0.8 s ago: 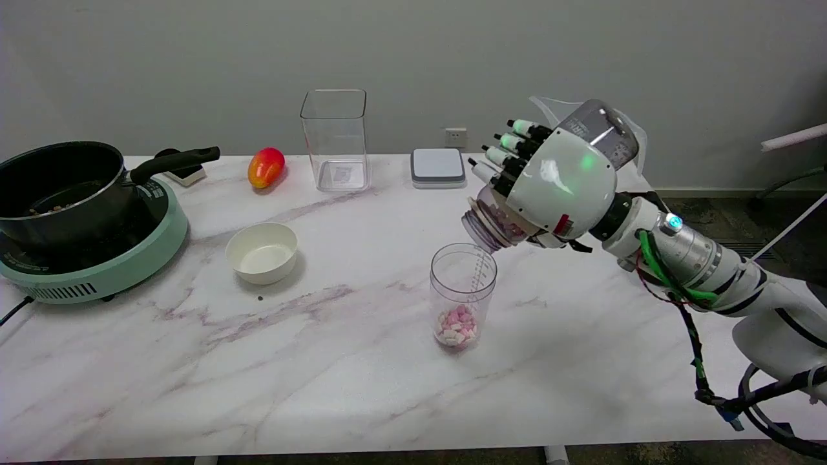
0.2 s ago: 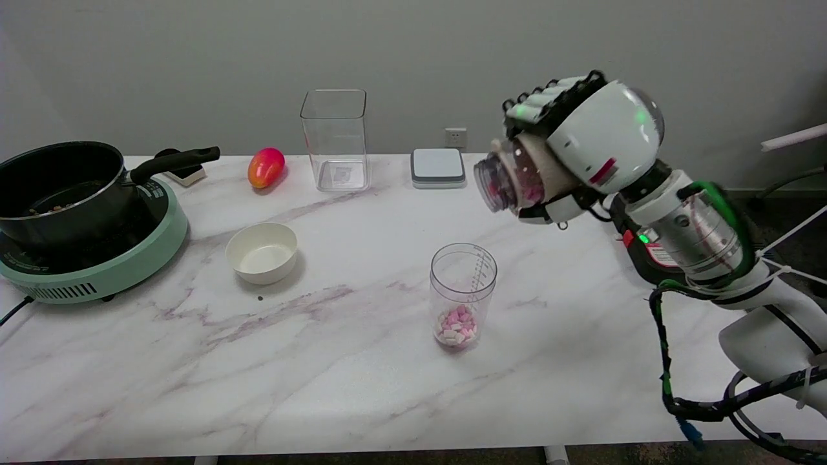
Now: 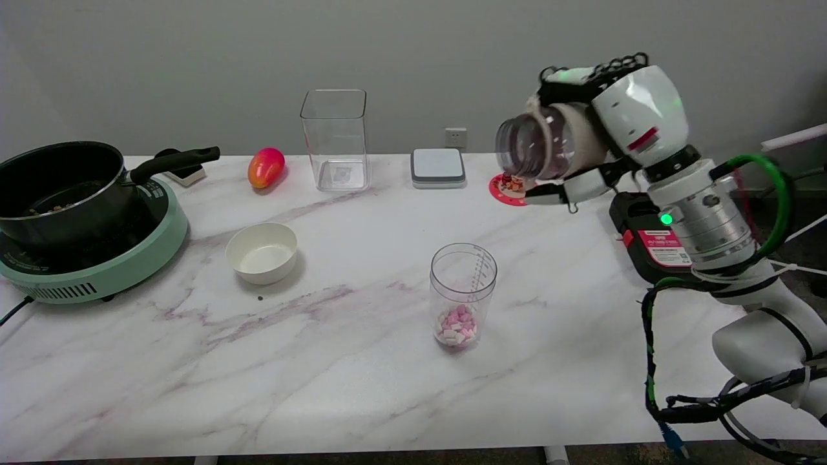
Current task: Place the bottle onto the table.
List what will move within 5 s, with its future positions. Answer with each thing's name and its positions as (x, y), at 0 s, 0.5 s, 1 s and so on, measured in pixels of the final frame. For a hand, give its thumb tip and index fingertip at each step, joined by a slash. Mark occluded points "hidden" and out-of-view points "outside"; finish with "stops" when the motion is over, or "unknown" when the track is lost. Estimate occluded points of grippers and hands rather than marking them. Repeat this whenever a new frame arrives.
clear bottle with beige sleeve: (574, 141) (611, 139) (573, 149) (535, 159) (513, 165) (492, 172) (485, 175) (497, 165) (509, 170) (517, 180) (521, 191)
white five-fingered robot hand: (527, 195)/(532, 105) (566, 165)/(584, 108) (540, 165)/(546, 121) (514, 164)/(508, 134) (490, 163)/(490, 137) (466, 163)/(473, 139) (456, 166)/(465, 142) (466, 160)/(478, 134) (480, 162)/(491, 137) (491, 170)/(501, 146) (495, 182)/(507, 155)

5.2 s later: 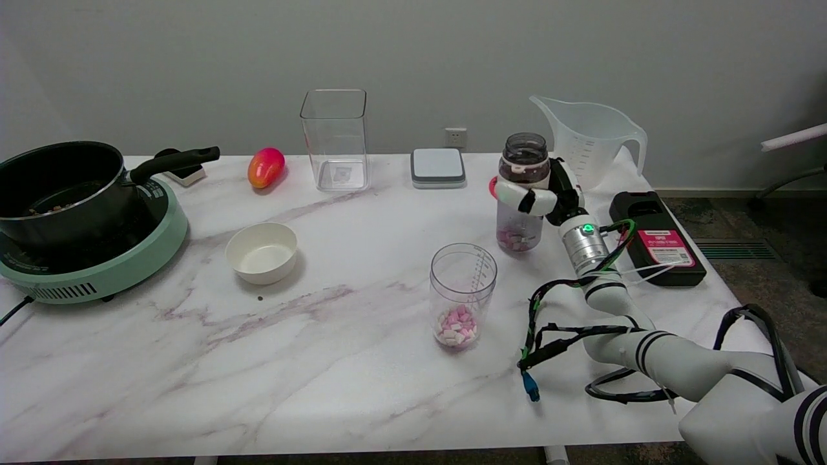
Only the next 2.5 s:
white five-fingered robot hand: (496, 187)/(509, 158) (515, 209)/(517, 146) (540, 223)/(539, 137) (570, 217)/(576, 129) (601, 202)/(617, 121) (632, 187)/(657, 112)

